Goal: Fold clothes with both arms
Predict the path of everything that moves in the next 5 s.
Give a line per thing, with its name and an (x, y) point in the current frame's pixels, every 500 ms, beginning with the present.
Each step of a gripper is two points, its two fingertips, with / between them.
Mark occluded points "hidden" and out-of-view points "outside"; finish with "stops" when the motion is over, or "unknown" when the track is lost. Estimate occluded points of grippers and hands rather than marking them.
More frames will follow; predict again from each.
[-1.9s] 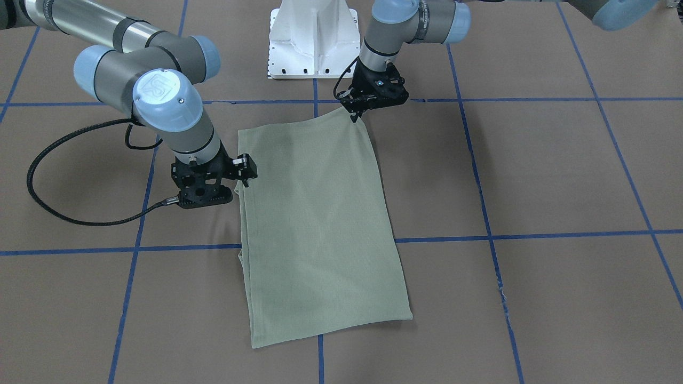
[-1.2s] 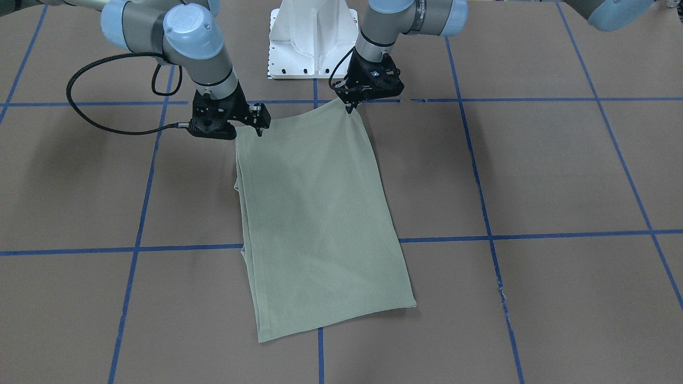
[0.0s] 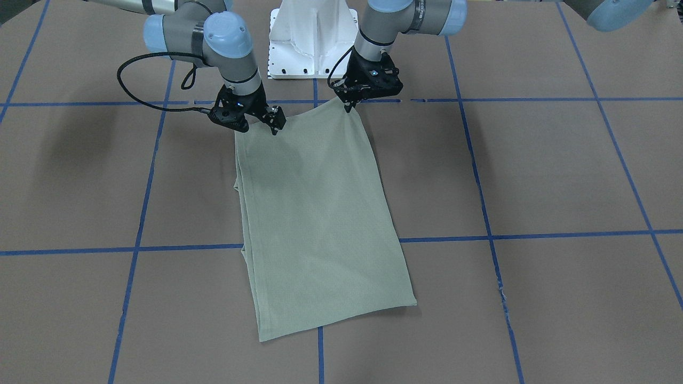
sage green garment: (317, 224) (317, 222) (317, 221) (317, 213) (317, 201) (317, 189) (319, 183) (320, 178) (322, 188) (324, 198) (325, 204)
robot's left gripper: (349, 111)/(348, 111) (349, 110)/(348, 110) (349, 110)/(348, 110) (348, 109)/(347, 109) (348, 103)/(347, 103) (347, 76)/(346, 76) (349, 51)/(348, 51) (354, 94)/(353, 94) (364, 142)/(363, 142) (370, 175)/(369, 175) (377, 194)/(375, 194)
robot's right gripper: (274, 132)/(244, 122) (275, 132)/(246, 122) (268, 130)/(256, 126) (265, 128)/(263, 127) (268, 122)/(265, 121) (269, 90)/(266, 89) (270, 68)/(268, 67) (279, 114)/(276, 113) (289, 162)/(286, 161) (293, 184)/(290, 183) (294, 202)/(291, 201)

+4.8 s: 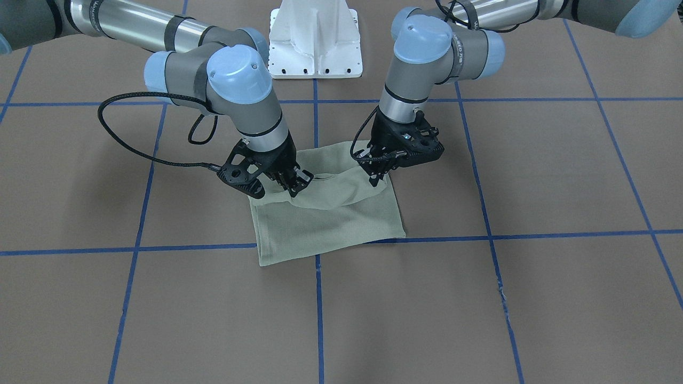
robot's left gripper: (375, 184)/(374, 185) (400, 221)/(384, 225) (443, 236)/(405, 246) (504, 241)/(463, 247) (570, 247)/(527, 251) (598, 249)/(553, 251) (605, 250)/(560, 253) (605, 248)/(560, 251) (608, 246)/(563, 249) (612, 249)/(565, 249) (680, 243)/(628, 238)
robot's right gripper: (294, 194)/(292, 193) (298, 236)/(286, 230) (298, 257)/(266, 240) (318, 221)/(282, 208) (335, 182)/(296, 179) (342, 179)/(305, 179) (353, 203)/(316, 203) (359, 235)/(320, 236) (359, 254)/(318, 255) (317, 275)/(271, 277) (166, 280)/(112, 286)

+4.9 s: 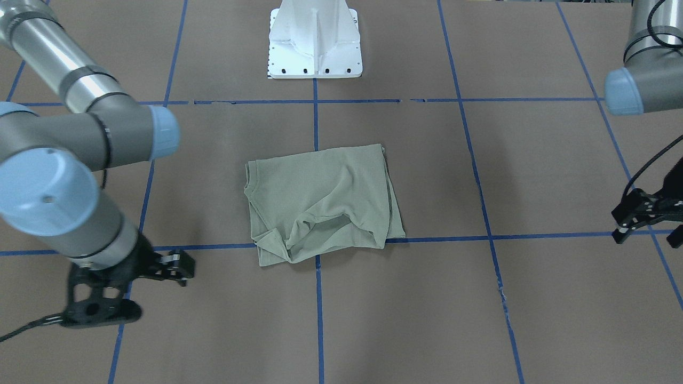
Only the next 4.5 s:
robot's left gripper: (668, 245)/(617, 240) outside outside outside outside outside stops
robot's right gripper: (187, 281)/(134, 287) outside outside outside outside outside outside outside outside outside

